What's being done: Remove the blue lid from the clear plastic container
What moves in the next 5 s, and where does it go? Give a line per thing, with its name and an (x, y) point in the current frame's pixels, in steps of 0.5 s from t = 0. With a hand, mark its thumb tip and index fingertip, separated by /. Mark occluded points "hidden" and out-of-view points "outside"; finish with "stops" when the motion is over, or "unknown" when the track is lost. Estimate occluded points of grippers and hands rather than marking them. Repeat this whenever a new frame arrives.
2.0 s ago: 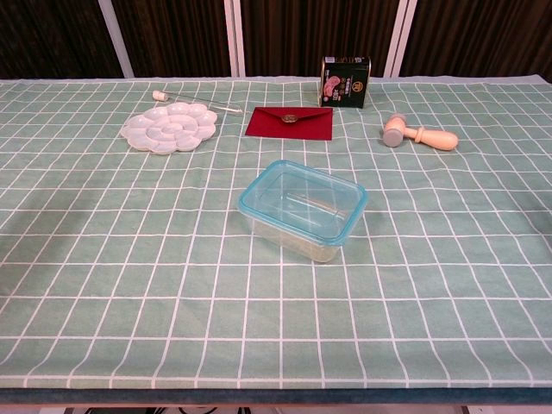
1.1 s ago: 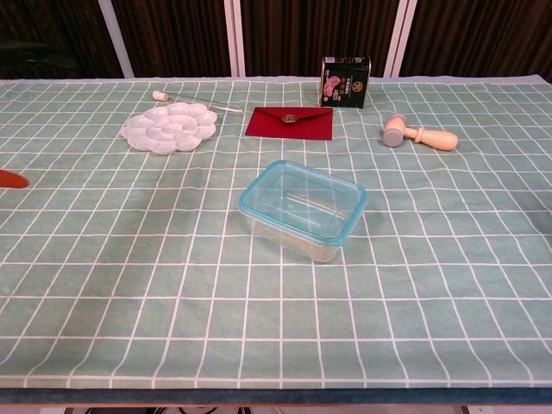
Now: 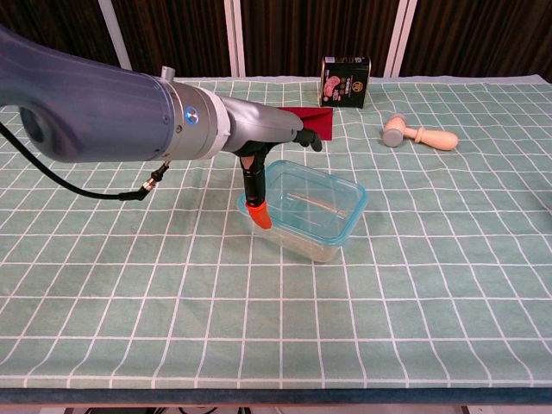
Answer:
blue plastic lid: (303, 202) (306, 203) (307, 202) (304, 199) (303, 197) (313, 201) (318, 207) (322, 217) (325, 225) (327, 229) (328, 232)
clear plastic container: (302, 214) (304, 211) (305, 210) (303, 207) (302, 206) (312, 212) (317, 219) (321, 229) (323, 238) (325, 242) (326, 245)
left robot hand: (268, 227)/(319, 149) (277, 240)/(330, 168) (279, 241)/(333, 168) (276, 236)/(331, 167) (276, 236)/(331, 166) (285, 243)/(341, 174) (289, 249)/(346, 184) (292, 258)/(349, 195) (294, 267)/(351, 204) (296, 272)/(354, 208) (297, 274)/(355, 211)
right robot hand: outside outside outside outside outside (525, 224)/(512, 101) (443, 254)/(435, 127) (387, 278)/(383, 149) (370, 284)/(371, 158) (364, 283)/(368, 160) (358, 282)/(365, 160)

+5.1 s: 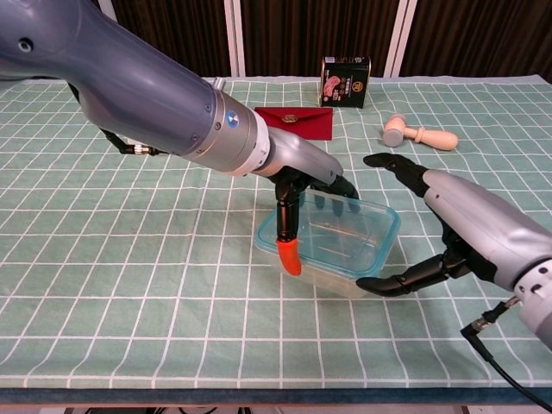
blue plastic lid: (328, 233) (326, 227) (326, 226) (324, 224) (323, 224) (321, 223) (339, 229) (343, 217) (359, 192) (364, 183) (357, 174)
clear plastic container: (326, 245) (325, 242) (325, 243) (324, 241) (322, 240) (322, 239) (338, 255) (340, 245) (346, 242) (343, 244) (331, 262)
left robot hand: (297, 274)/(355, 211) (295, 272)/(354, 209) (296, 271)/(353, 209) (297, 269)/(351, 206) (295, 269)/(349, 206) (292, 268)/(348, 206) (312, 283)/(366, 215) (312, 272)/(369, 204) (303, 257)/(362, 186) (295, 241)/(352, 172) (271, 215)/(331, 144)
right robot hand: (357, 282)/(364, 160) (354, 267)/(369, 145) (355, 263)/(368, 139) (357, 264)/(366, 134) (355, 263)/(363, 133) (351, 261)/(357, 134) (361, 231)/(367, 124) (364, 219)/(371, 120) (384, 198)/(371, 176) (383, 195)/(383, 182) (381, 190)/(381, 187)

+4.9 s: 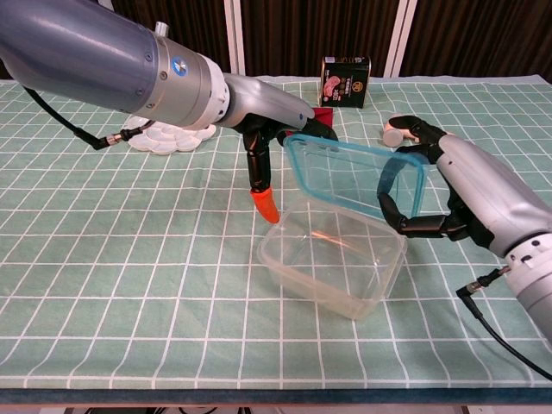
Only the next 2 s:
blue plastic lid: (357, 178) (358, 161) (393, 139) (435, 164) (435, 176)
clear plastic container: (333, 256) (322, 285) stops
left robot hand: (275, 222)/(335, 151) (254, 191)/(316, 116) (213, 152)/(275, 71) (134, 141)/(200, 51) (36, 150)/(102, 42)
right robot hand: (381, 195)/(380, 191) (379, 169)/(384, 171) (414, 143)/(421, 131) (468, 158)/(478, 86) outside

